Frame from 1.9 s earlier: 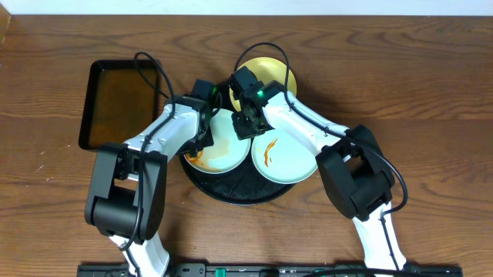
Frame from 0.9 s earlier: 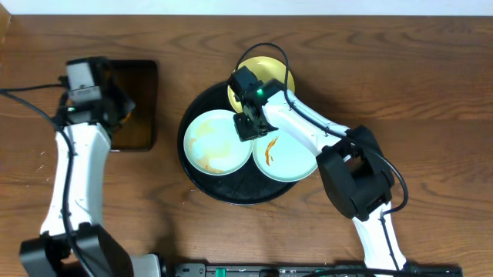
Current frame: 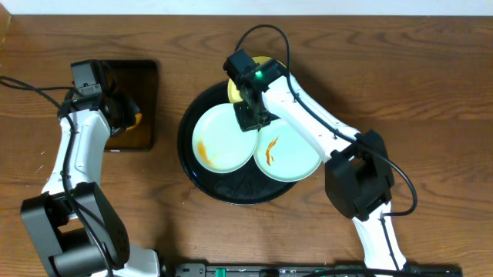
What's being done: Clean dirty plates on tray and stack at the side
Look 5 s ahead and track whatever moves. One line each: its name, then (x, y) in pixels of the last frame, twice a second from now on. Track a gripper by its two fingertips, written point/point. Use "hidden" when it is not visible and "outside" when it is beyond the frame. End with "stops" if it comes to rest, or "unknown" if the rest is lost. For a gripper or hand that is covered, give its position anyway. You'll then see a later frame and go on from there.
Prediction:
pale green plate: (225, 138) (240, 122) (245, 119) (223, 102) (216, 100) (233, 110) (327, 77) (353, 90) (354, 96) stops
robot's right gripper: (256, 123)/(256, 123) (267, 105)/(267, 105) (249, 90)/(249, 90) (230, 82)/(230, 82) (222, 84)/(222, 84) (262, 87)/(262, 87) (367, 73)/(367, 73) (389, 100)/(389, 100) (350, 75)/(381, 87) (277, 82)/(308, 80) (279, 87)/(304, 85)

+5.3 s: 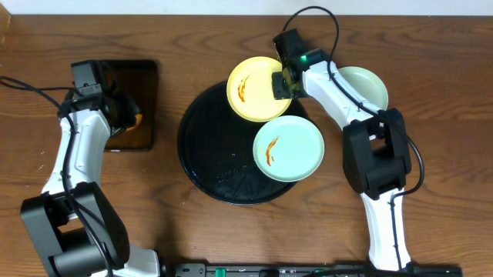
yellow plate: (260, 88) (247, 96) (228, 118) (216, 132) stops
orange sponge: (131, 119) (131, 119) (137, 112) (161, 112) (204, 122) (219, 133) (216, 139) (217, 132) (219, 126) (215, 122) (207, 121)
robot's left gripper: (123, 115)/(124, 114) (123, 114)/(125, 114) (134, 111)/(135, 110) (153, 122)/(154, 121) (201, 121)/(202, 121) (219, 135)/(220, 134) (201, 136)/(203, 136) (191, 125)/(192, 125) (217, 119)/(218, 118) (194, 124)/(195, 124) (171, 110)/(173, 109)
robot's right gripper: (280, 91)/(292, 90) (278, 92)/(278, 92) (255, 107)/(255, 107) (248, 127)/(248, 127) stops

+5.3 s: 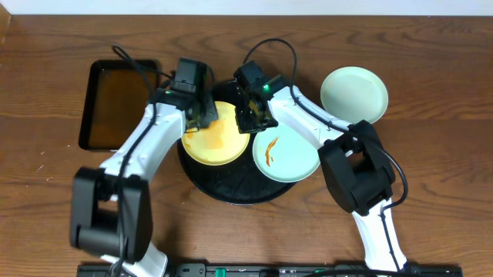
yellow plate: (216, 133) (216, 133) (215, 133) (213, 133) (215, 132) (216, 132) (215, 132) (215, 132) (223, 115) (242, 114) (251, 118)
orange sponge: (203, 120) (211, 137) (195, 135) (205, 118) (220, 130) (211, 132) (196, 137) hidden (131, 114) stops
robot's left gripper: (201, 114)/(203, 114) (203, 133)/(205, 133) (181, 130)/(183, 130) (199, 112)/(200, 112) (218, 125)/(219, 124) (203, 127)/(204, 126) (182, 131)/(184, 131) (158, 100)/(160, 100) (121, 106)/(122, 105) (118, 108)/(119, 107) (120, 109)/(121, 108)
robot's right gripper: (247, 127)/(247, 127) (247, 128)/(247, 128) (246, 128)/(246, 128) (246, 128)/(246, 128) (246, 128)/(246, 128) (247, 127)/(247, 127) (247, 127)/(247, 127) (246, 127)/(246, 127) (253, 97)/(253, 97) (260, 83)/(260, 83) (253, 80)/(253, 80)

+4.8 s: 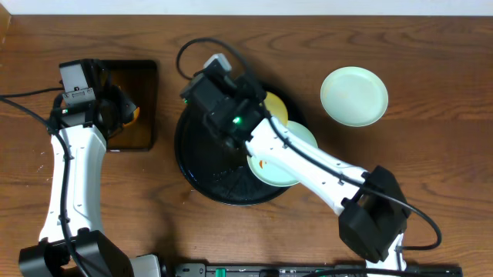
yellow plate: (253, 112) (249, 125) (249, 125) (249, 125) (249, 125) (247, 127) (240, 128) (241, 111) (242, 91) (239, 81) (233, 78)
robot's right gripper: (251, 77)/(251, 77) (262, 103)/(283, 94) (266, 118)/(303, 120) (267, 141)/(291, 146) (268, 141)/(286, 146) (270, 139)/(278, 142) (274, 133)/(274, 133) (273, 95)/(273, 95) (266, 74)/(266, 74) (237, 58)/(237, 58) (235, 58)/(235, 58)

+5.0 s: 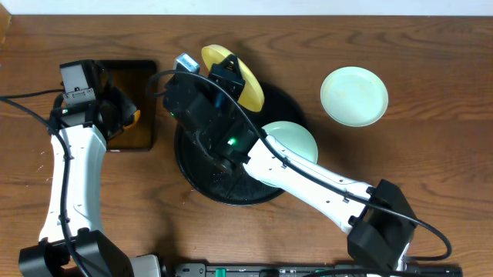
yellow plate: (233, 78) (243, 88) (286, 73) (354, 80) (350, 95) stops
mint plate with sauce streak: (282, 154) (282, 154) (282, 154) (282, 154) (282, 154) (282, 154) (282, 154) (282, 154) (280, 154) (267, 151) (267, 151)
robot's right gripper: (235, 58)/(235, 58) (259, 73)/(259, 73) (335, 61)/(335, 61) (390, 88)/(390, 88) (374, 97)/(389, 104) (337, 119)/(372, 132) (304, 152)/(331, 158) (299, 158)/(323, 167) (297, 158)/(310, 164) (295, 148)/(297, 149) (303, 142)/(311, 144)

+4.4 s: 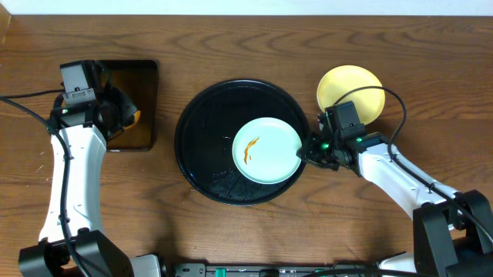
mint plate with sauce streak: (267, 151) (267, 151) (269, 151) (270, 151) (270, 151) (270, 151) (270, 152) (270, 152) (269, 152) (262, 151) (247, 148)
robot's right gripper: (297, 152)/(300, 154) (303, 152)/(310, 155) (294, 151)/(300, 152) (293, 154)/(299, 155) (302, 141)/(312, 142) (300, 148)/(308, 148) (302, 146)/(311, 147) (299, 149)/(308, 149) (293, 154)/(302, 153) (289, 162)/(294, 162) (276, 150)/(281, 151)

